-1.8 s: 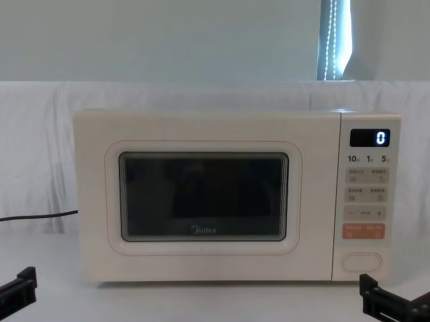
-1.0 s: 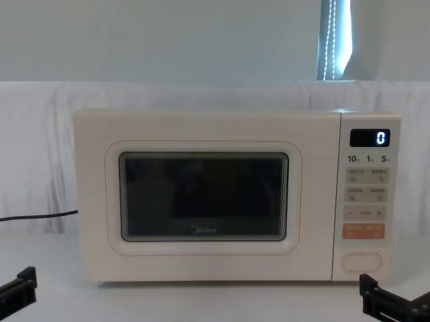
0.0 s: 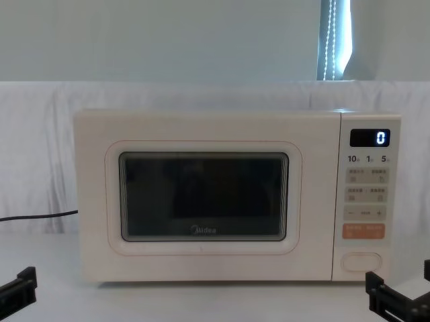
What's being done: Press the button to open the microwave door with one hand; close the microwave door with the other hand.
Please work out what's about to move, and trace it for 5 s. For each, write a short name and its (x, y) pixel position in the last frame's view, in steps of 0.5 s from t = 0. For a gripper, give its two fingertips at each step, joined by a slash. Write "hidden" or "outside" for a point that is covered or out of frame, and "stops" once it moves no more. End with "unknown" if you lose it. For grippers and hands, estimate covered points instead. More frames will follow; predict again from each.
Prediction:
right gripper: (370, 279)/(429, 268) (384, 278)/(420, 271) (398, 277)/(411, 274) (398, 273)/(406, 272) (396, 268)/(404, 267) (385, 261)/(392, 261) (378, 260)/(385, 260) (373, 262)/(379, 262) (370, 261)/(376, 261) (367, 259)/(373, 259) (364, 259)/(370, 259)

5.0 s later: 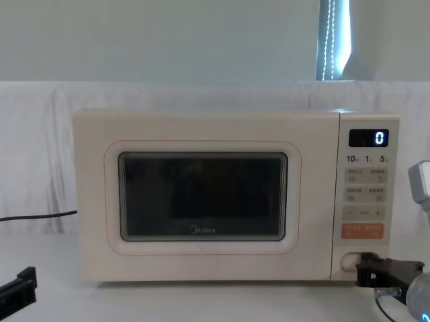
cream microwave door with window: (207, 196) (208, 197) (203, 210) (174, 222) (155, 223) (151, 223) stops
right gripper: (364, 259)/(370, 259) (364, 259)/(370, 259) (364, 259)/(370, 259) (367, 259)/(373, 259) (370, 261)/(377, 261) (372, 263)/(378, 263) (387, 261)/(394, 260) (412, 259)/(419, 259) (424, 254)/(429, 254) (419, 255)/(429, 255) (404, 255)/(429, 255)

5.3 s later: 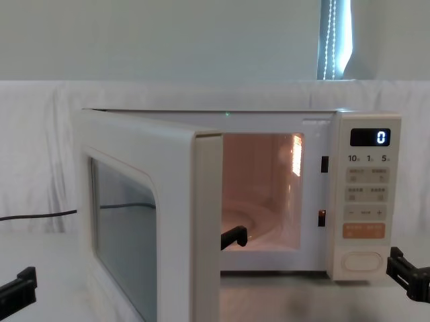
cream microwave door with window: (151, 223) (151, 223) (151, 223) (151, 223) (151, 223) (151, 223) (151, 223) (151, 223) (151, 223) (151, 223) (162, 223)
left gripper: (31, 274)/(0, 277) (29, 274)/(0, 277) (28, 274)/(0, 276) (14, 274)/(0, 276) (3, 274)/(0, 276) outside outside (27, 198)/(19, 198) (53, 176)/(45, 176) (80, 155)/(72, 155) (112, 146)/(105, 146)

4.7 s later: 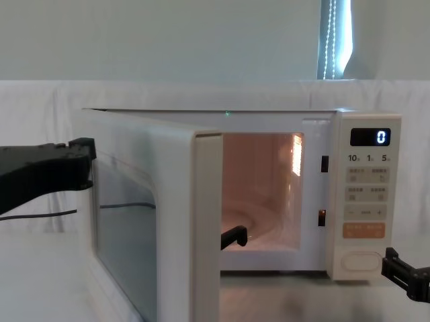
cream microwave door with window: (151, 223) (170, 222) (191, 220) (207, 215) (214, 210) (214, 205) (212, 201) (209, 197) (211, 196) (210, 196) (205, 194)
left gripper: (91, 147)/(83, 147) (126, 145)/(119, 145) (159, 140)/(152, 140) (187, 138)/(180, 138) (209, 142)/(202, 142) (230, 139)/(223, 139) (236, 134)/(229, 134) (230, 134)/(223, 134) (234, 134)/(228, 134) (236, 135)/(230, 135) (239, 134)/(232, 134)

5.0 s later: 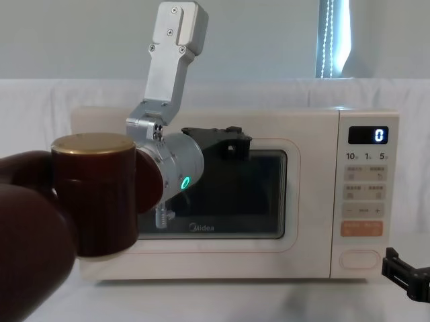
left gripper: (239, 134)/(232, 134) (204, 147)/(197, 147) (160, 167)/(152, 167) (103, 196)/(94, 197) (72, 214)/(64, 215) (81, 224)/(73, 224) (78, 232)/(70, 233) (78, 233)/(70, 234) (78, 233)/(70, 233) (81, 232)/(69, 233) (85, 232)/(66, 233)

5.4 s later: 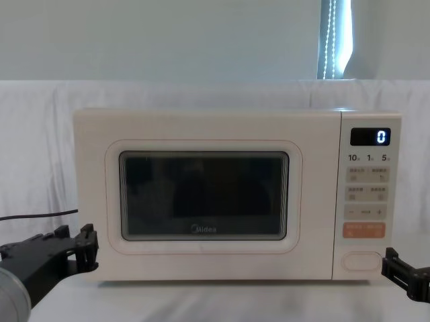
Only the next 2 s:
left gripper: (89, 231)/(64, 232) (100, 230)/(54, 233) (110, 230)/(44, 233) stops

